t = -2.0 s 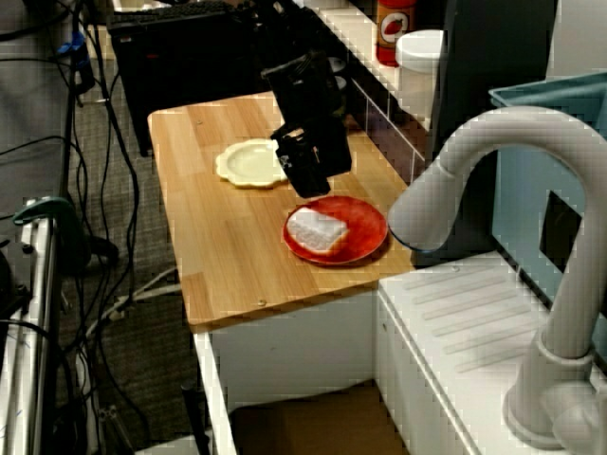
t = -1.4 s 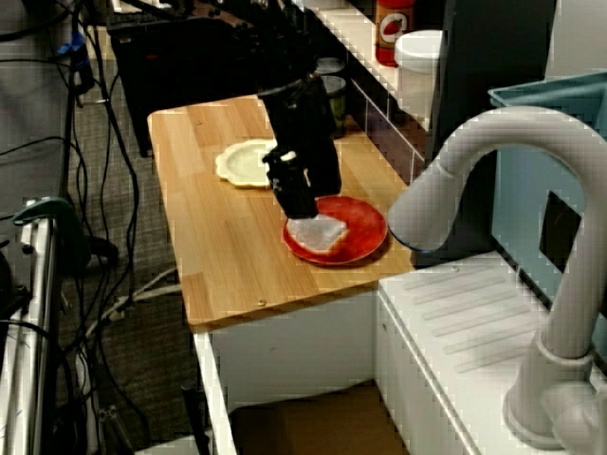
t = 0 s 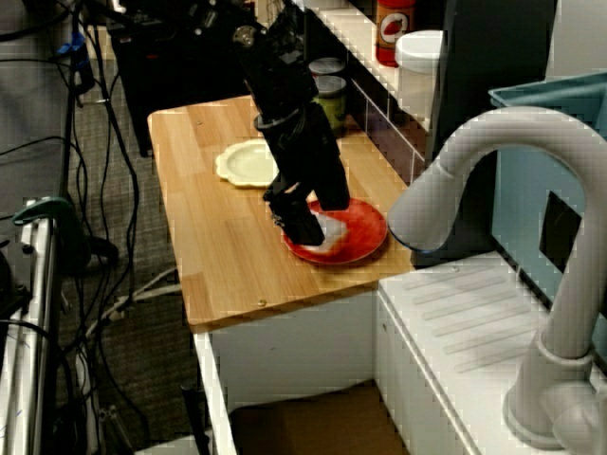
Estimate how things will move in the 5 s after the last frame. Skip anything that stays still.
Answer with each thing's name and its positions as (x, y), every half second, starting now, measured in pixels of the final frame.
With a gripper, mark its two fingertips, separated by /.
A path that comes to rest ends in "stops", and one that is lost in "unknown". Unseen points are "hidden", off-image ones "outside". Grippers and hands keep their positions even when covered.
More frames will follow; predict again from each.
white and orange toy sushi: (317, 232) (317, 232) (322, 230) (295, 177) (275, 108) (258, 117) (249, 131) (256, 147) stops
black gripper: (311, 242)/(336, 207) (310, 249)/(336, 215) (314, 246)/(332, 220) (285, 191)/(304, 167) (267, 119)/(282, 99) (250, 129)/(265, 108) (241, 143)/(257, 121) (250, 139)/(267, 120) (267, 130)/(283, 115) (271, 107)/(289, 93) (262, 113)/(285, 99)

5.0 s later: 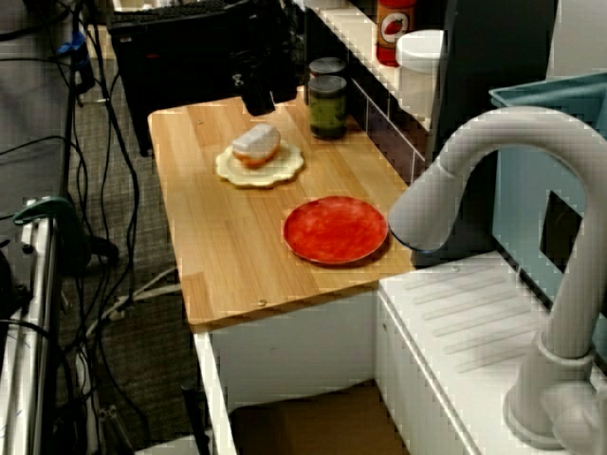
white and orange toy sushi: (256, 146) (256, 146) (256, 146) (256, 146) (256, 146) (257, 147) (258, 149) (256, 147) (266, 106) (280, 73) (266, 83)
black gripper: (262, 113)/(285, 99) (249, 118)/(273, 102) (256, 123)/(268, 105) (264, 127)/(263, 109) (271, 131)/(258, 112) (266, 146)/(249, 125) (260, 160)/(241, 137) (253, 160)/(242, 137) (260, 120)/(255, 98) (270, 83)/(275, 64) (252, 94)/(262, 74)

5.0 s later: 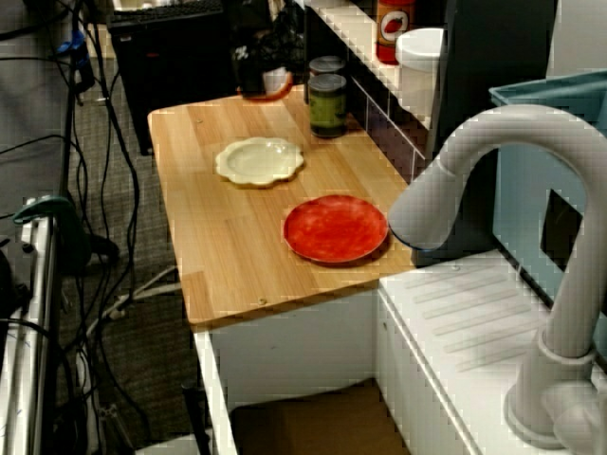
white and orange toy sushi: (266, 83) (274, 105) (282, 139) (290, 170) (305, 186) (303, 197) (291, 212) (304, 212) (317, 212) (322, 211) (323, 212)
black gripper: (252, 94)/(262, 74) (260, 118)/(270, 96) (266, 155)/(274, 131) (272, 187)/(282, 159) (285, 206)/(296, 177) (285, 218)/(296, 188) (277, 235)/(289, 202) (286, 235)/(296, 195) (294, 234)/(304, 188) (291, 230)/(301, 184) (301, 220)/(303, 181)

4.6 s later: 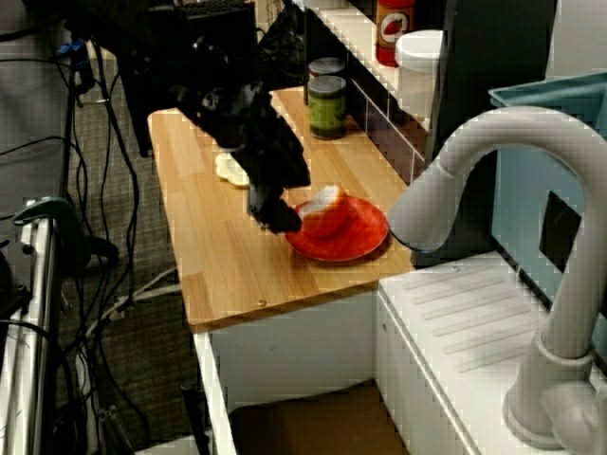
white and orange toy sushi: (322, 211) (323, 212) (323, 212) (323, 212) (323, 213) (323, 213) (324, 211) (325, 207) (326, 204) (315, 180) (302, 149)
black gripper: (289, 228)/(299, 183) (304, 218)/(305, 181) (318, 207)/(310, 178) (330, 199)/(315, 177) (334, 204)/(314, 182) (338, 209)/(314, 187) (335, 214)/(313, 190) (329, 218)/(312, 193) (324, 222)/(311, 195) (311, 198)/(299, 173) (297, 164)/(285, 141)

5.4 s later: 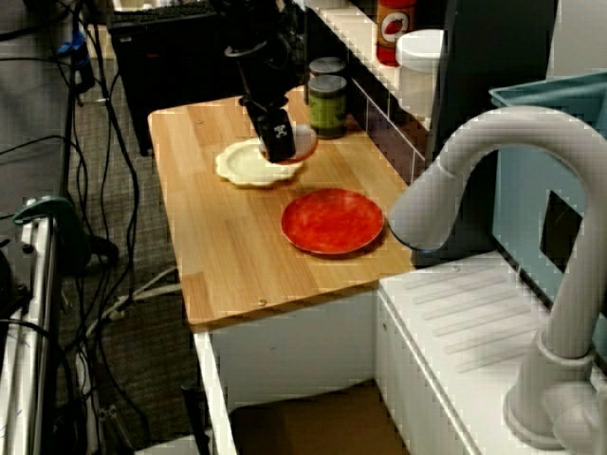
white and orange toy sushi: (288, 144) (267, 142) (256, 147) (257, 158) (256, 158) (255, 158) (257, 155) (265, 147) (280, 141) (293, 137) (292, 142)
black gripper: (282, 159)/(272, 136) (260, 155)/(252, 132) (248, 152)/(240, 128) (251, 150)/(241, 124) (260, 153)/(248, 130) (262, 160)/(249, 137) (261, 169)/(250, 144) (265, 158)/(256, 135) (278, 151)/(272, 129) (290, 145)/(286, 124) (288, 149)/(286, 128)

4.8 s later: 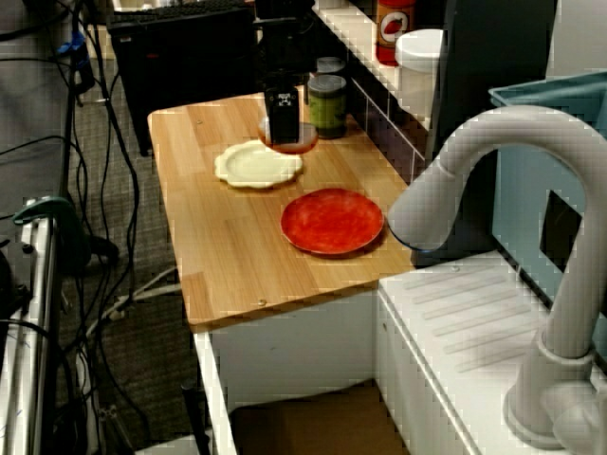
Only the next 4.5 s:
white and orange toy sushi: (288, 136) (297, 152) (301, 164) (274, 193) (239, 221) (235, 225) stops
black gripper: (285, 143)/(283, 122) (293, 158)/(292, 137) (297, 172)/(297, 150) (295, 178)/(298, 152) (293, 177)/(296, 148) (283, 187)/(286, 158) (253, 197)/(261, 170) (220, 198)/(236, 172) (196, 191)/(227, 170) (186, 193)/(229, 173)

